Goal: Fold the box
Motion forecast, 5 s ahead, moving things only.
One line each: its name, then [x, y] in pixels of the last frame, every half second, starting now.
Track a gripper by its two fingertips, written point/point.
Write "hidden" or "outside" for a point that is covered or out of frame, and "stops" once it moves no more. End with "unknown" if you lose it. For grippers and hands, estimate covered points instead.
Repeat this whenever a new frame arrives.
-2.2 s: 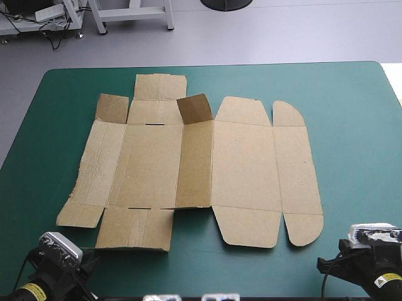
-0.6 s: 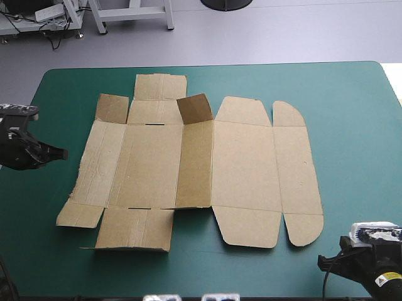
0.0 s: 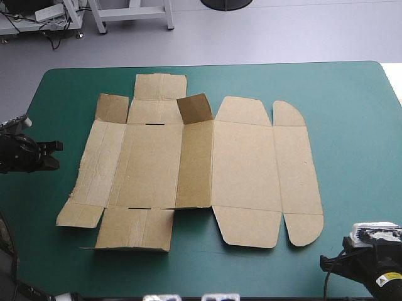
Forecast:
brown cardboard box: [193, 166] [193, 166] [193, 166] [193, 166] [215, 161] [227, 157] [217, 152] [225, 172] [228, 193] [227, 204] [227, 208]
left gripper: [59, 162]/[58, 167] [73, 167]/[59, 177] [82, 173]/[69, 182] [91, 179]/[79, 187] [113, 178]/[110, 182] [124, 170]/[123, 174] [127, 132]/[125, 137] [153, 114]/[154, 111] [178, 114]/[180, 108] [190, 128]/[191, 123] [188, 149]/[189, 143]
right gripper: [347, 240]/[357, 238] [347, 240]/[357, 238] [347, 240]/[357, 238] [347, 240]/[357, 238] [347, 240]/[357, 238] [347, 240]/[357, 238] [346, 240]/[356, 238] [344, 239]/[356, 237] [347, 232]/[367, 230] [354, 225]/[381, 224] [358, 181]/[384, 180]

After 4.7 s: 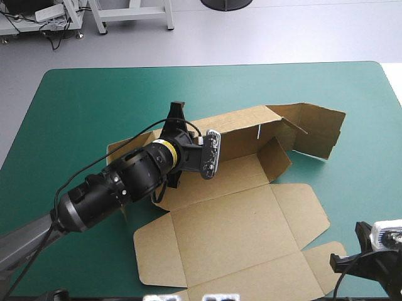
left gripper: [190, 140]/[191, 135] [187, 156]/[188, 151] [188, 154]/[189, 149] [190, 152]/[190, 146] [191, 148]/[191, 143] [191, 145]/[191, 139] [192, 141]/[192, 136] [192, 140]/[192, 135] [193, 141]/[193, 136] stops
right gripper: [359, 223]/[386, 223] [357, 141]/[381, 140] [330, 120]/[347, 120] [304, 101]/[313, 101] [292, 107]/[298, 108] [293, 133]/[298, 135] [294, 159]/[298, 161] [285, 162]/[289, 166] [277, 159]/[281, 164] [273, 151]/[277, 155] [271, 140]/[277, 144]

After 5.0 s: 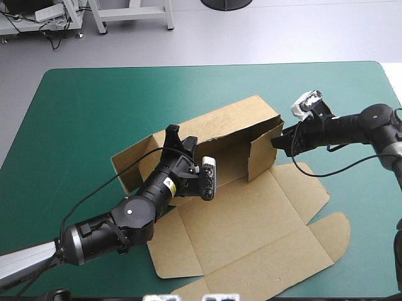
brown cardboard box: [229, 202] [227, 202] [225, 202] [225, 201] [225, 200] [225, 197] [224, 193] [222, 188] [221, 182] [220, 180] [223, 184]
left gripper: [195, 142]/[195, 137] [194, 141]/[194, 136] [189, 133]/[188, 128] [167, 93]/[160, 87] [145, 53]/[132, 45] [112, 62]/[100, 60] [69, 111]/[62, 122] [62, 127]/[59, 141] [63, 128]/[61, 142] [64, 130]/[62, 144] [65, 129]/[63, 144]
right gripper: [271, 140]/[277, 144] [264, 133]/[274, 137] [259, 126]/[272, 131] [264, 125]/[276, 128] [269, 123]/[279, 126] [268, 120]/[277, 123] [261, 117]/[270, 119] [261, 107]/[275, 110] [268, 100]/[285, 106] [264, 110]/[279, 115] [258, 117]/[270, 120]

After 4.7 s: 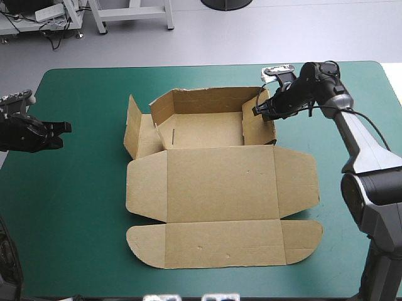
brown cardboard box: [220, 180] [224, 186] [224, 175] [227, 144] [230, 136] [232, 137] [235, 135] [238, 132] [232, 145] [221, 165] [210, 185]
left gripper: [65, 131]/[63, 145] [66, 128]/[64, 142] [70, 126]/[68, 135] [82, 114]/[82, 117] [89, 94]/[89, 98] [104, 81]/[104, 85] [123, 80]/[123, 84] [141, 82]/[142, 89] [147, 92]/[146, 98] [145, 107]/[142, 111] [144, 121]/[138, 124]
right gripper: [261, 116]/[274, 119] [256, 118]/[267, 120] [259, 99]/[268, 101] [290, 63]/[300, 65] [307, 53]/[317, 55] [303, 51]/[313, 52] [298, 52]/[307, 53] [293, 55]/[303, 57] [282, 67]/[291, 69] [267, 86]/[275, 87] [252, 104]/[259, 106]

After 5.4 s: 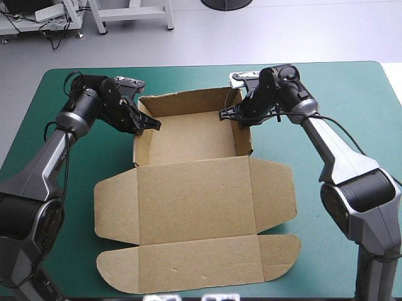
brown cardboard box: [196, 194] [195, 194] [197, 194] [197, 193] [197, 193] [217, 187] [267, 171] [318, 156] [332, 157] stops
left gripper: [144, 130]/[139, 133] [146, 134]/[138, 135] [151, 138]/[133, 135] [150, 93]/[135, 95] [130, 104]/[118, 106] [97, 145]/[95, 146] [67, 168]/[80, 173] [37, 191]/[66, 200] [29, 195]/[60, 205] [36, 197]/[67, 208] [55, 212]/[83, 224]
right gripper: [240, 127]/[247, 126] [237, 130]/[246, 129] [236, 126]/[250, 124] [234, 109]/[249, 108] [235, 107]/[248, 106] [260, 107]/[271, 107] [319, 97]/[328, 97] [378, 86]/[385, 87] [392, 100]/[401, 101] [393, 78]/[401, 81] [382, 93]/[399, 93]

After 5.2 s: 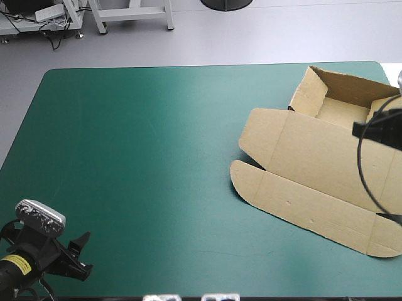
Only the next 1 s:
left gripper: [62, 221]/[90, 233] [72, 234]/[93, 245] [78, 244]/[91, 252]
right gripper: [375, 114]/[397, 113] [355, 196]/[378, 195] [350, 228]/[367, 226]

